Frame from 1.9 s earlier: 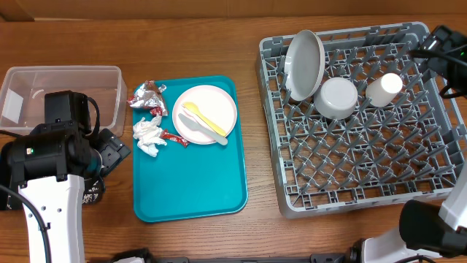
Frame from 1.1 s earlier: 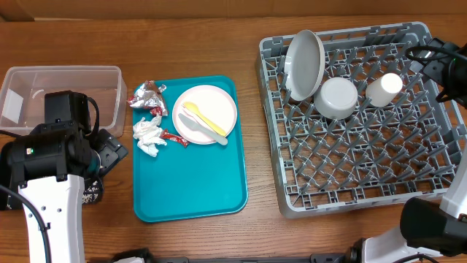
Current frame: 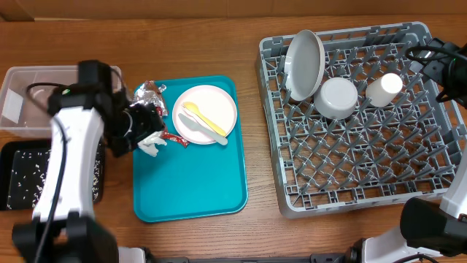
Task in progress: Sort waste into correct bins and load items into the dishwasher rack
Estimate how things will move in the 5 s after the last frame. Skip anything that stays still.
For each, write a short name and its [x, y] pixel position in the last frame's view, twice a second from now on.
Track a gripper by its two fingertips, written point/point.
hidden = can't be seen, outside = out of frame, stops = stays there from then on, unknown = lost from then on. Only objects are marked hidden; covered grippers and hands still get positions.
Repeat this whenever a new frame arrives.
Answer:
crumpled white napkin: [149, 136] [149, 136] [148, 142] [147, 125] [133, 90] [79, 114] [96, 118] hidden [96, 118] stops
small red wrapper: [174, 138] [174, 138] [175, 139] [174, 144] [171, 154] stops
robot's left gripper: [139, 145]/[166, 127] [152, 152]/[175, 137] [160, 148]/[165, 144] [156, 146]/[156, 145] [125, 106]/[125, 106] [69, 103]/[80, 91] [70, 127]/[101, 101] [109, 134]/[146, 116] [138, 140]/[175, 140] [153, 137]/[179, 152] [162, 150]/[182, 162]

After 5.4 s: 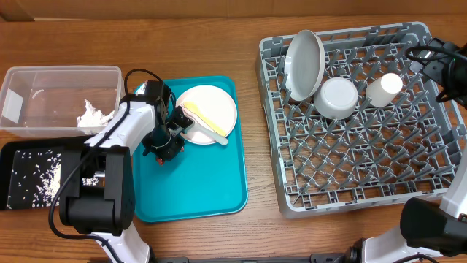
small red wrapper: [170, 153] [167, 143] hidden [74, 89] [78, 97] [84, 106] [84, 107] [84, 107] [84, 107] hidden hidden
robot's left gripper: [169, 155]/[171, 156] [168, 147]/[168, 147] [153, 68]/[153, 68] [63, 70]/[79, 70] [47, 85]/[85, 78] [127, 69]/[158, 58] [154, 114]/[182, 87] [160, 107]/[166, 73] [152, 116]/[154, 88] [151, 123]/[153, 98] [152, 111]/[153, 110]

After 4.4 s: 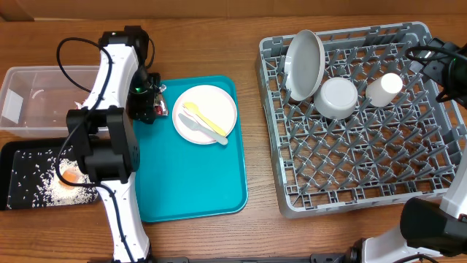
crumpled silver foil wrapper: [149, 98] [154, 102] [158, 106] [153, 95] [136, 60] [70, 60] [55, 91] [49, 104] [47, 105] hidden hidden
robot's left gripper: [151, 123]/[153, 98] [152, 112]/[153, 108] [153, 113]/[153, 113] [155, 106]/[155, 106] [143, 64]/[143, 63] [61, 67]/[62, 67] [16, 106]/[27, 69] [64, 71]/[84, 41] [55, 64]/[96, 40] [78, 130]/[118, 110] [26, 141]/[71, 115]

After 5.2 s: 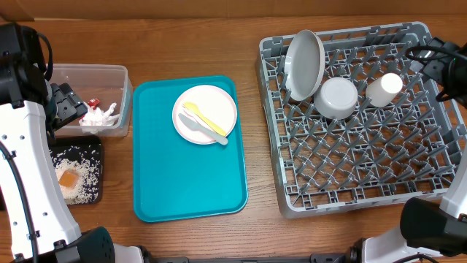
yellow plastic spoon: [204, 118] [204, 118] [204, 118] [204, 118] [204, 118] [204, 118] [204, 118] hidden [213, 114] stops
robot's left gripper: [25, 141]/[70, 114] outside/[29, 118] outside/[9, 131] stops
robot's right gripper: [421, 66]/[463, 93] [375, 58]/[409, 82] [267, 77]/[307, 76] [210, 112]/[244, 102] [199, 132]/[225, 121] [201, 139]/[220, 130] [206, 137]/[214, 133] [214, 138]/[218, 137] [210, 131]/[214, 130] [229, 115]/[232, 114] [284, 79]/[288, 79]

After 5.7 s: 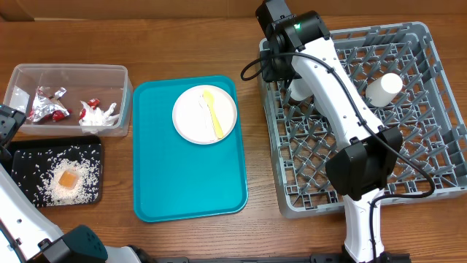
yellow plastic spoon: [213, 114] [213, 114] [213, 114] [213, 114] [213, 114] [215, 113] [216, 112] hidden hidden hidden [242, 74]
robot's right gripper: [273, 75]/[288, 73] [259, 85]/[284, 82] [204, 103]/[236, 96] [212, 118]/[236, 114] [207, 125]/[230, 120] [210, 122]/[227, 119] [215, 121]/[228, 119] [218, 123]/[227, 121] [220, 121]/[224, 120] [218, 110]/[223, 109] [265, 80]/[270, 79]

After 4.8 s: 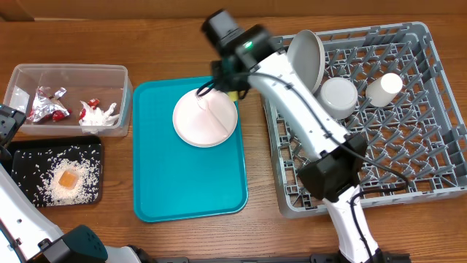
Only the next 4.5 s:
yellow plastic spoon: [228, 75] [262, 72] [279, 79] [277, 88] stops
robot's right gripper: [231, 84]/[236, 84] [288, 75]/[293, 75] [279, 88]/[287, 87] [268, 81]/[296, 79] [200, 101]/[229, 90] [208, 129]/[234, 119] [208, 132]/[231, 125] [215, 132]/[228, 128] [209, 140]/[217, 136] [214, 139]/[219, 137]

